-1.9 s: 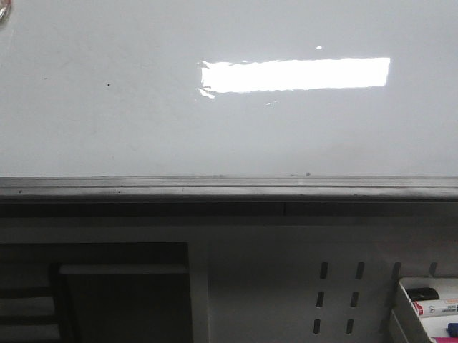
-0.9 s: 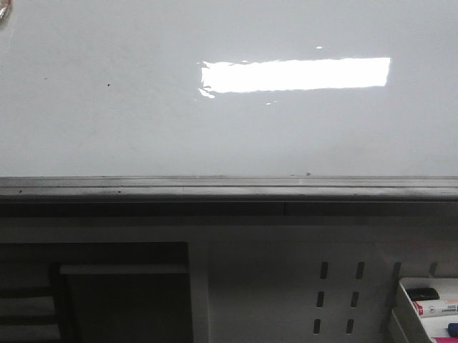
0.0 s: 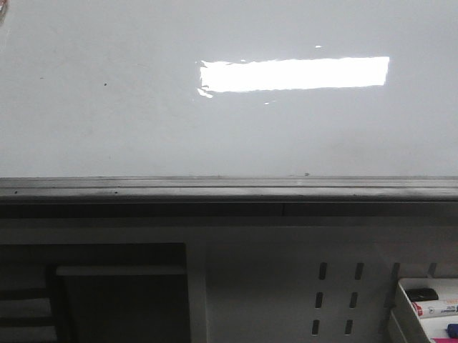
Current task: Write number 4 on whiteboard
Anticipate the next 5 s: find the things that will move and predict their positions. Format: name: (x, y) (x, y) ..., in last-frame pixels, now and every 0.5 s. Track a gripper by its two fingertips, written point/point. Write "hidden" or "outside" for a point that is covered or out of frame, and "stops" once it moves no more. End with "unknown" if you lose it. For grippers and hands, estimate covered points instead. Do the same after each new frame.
white marker with taped red magnet: (4, 11) (4, 11) (4, 11) (4, 11) (4, 11) (19, 12) (110, 8) (240, 31) (244, 25) (243, 21) (242, 21)
left gripper: outside outside outside (4, 4)/(0, 10) (9, 4)/(2, 11) (4, 6)/(0, 16) outside (281, 36)/(255, 29) (290, 32)/(263, 24) stops
right gripper: outside outside outside outside outside outside (424, 19)/(433, 0) outside (330, 2)/(336, 0) (293, 4)/(300, 0) (286, 6)/(289, 0)

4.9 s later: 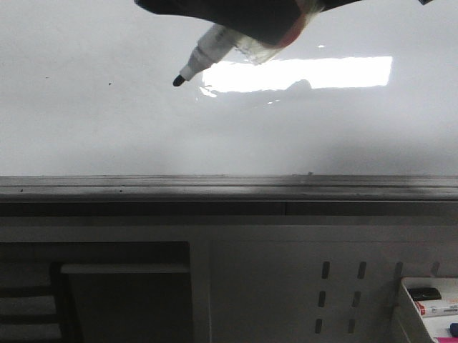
white marker with taped red magnet: (243, 20) (238, 24) hidden hidden hidden (263, 34) (288, 24) (291, 13) (270, 17) (257, 2) (238, 2)
left gripper: (289, 27)/(263, 20) (303, 34)/(272, 26) outside outside outside outside outside outside outside outside outside
right gripper: (286, 6)/(290, 0) (284, 6)/(287, 0) outside outside outside (273, 12)/(289, 25) (287, 17)/(305, 31) outside outside outside outside

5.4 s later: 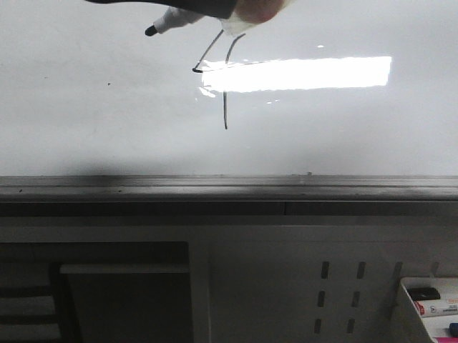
white marker with taped red magnet: (230, 2) (227, 2) (196, 2) (122, 3) (49, 3) (75, 18) (92, 36) (90, 38) (82, 112) stops
left gripper: (232, 6)/(211, 1) (236, 12)/(213, 4) (238, 16)/(215, 6) outside outside (100, 10)/(80, 20) (135, 4)/(109, 44) (135, 9)/(107, 46) (136, 9)/(118, 46) (136, 9)/(119, 45) (136, 0)/(119, 4)

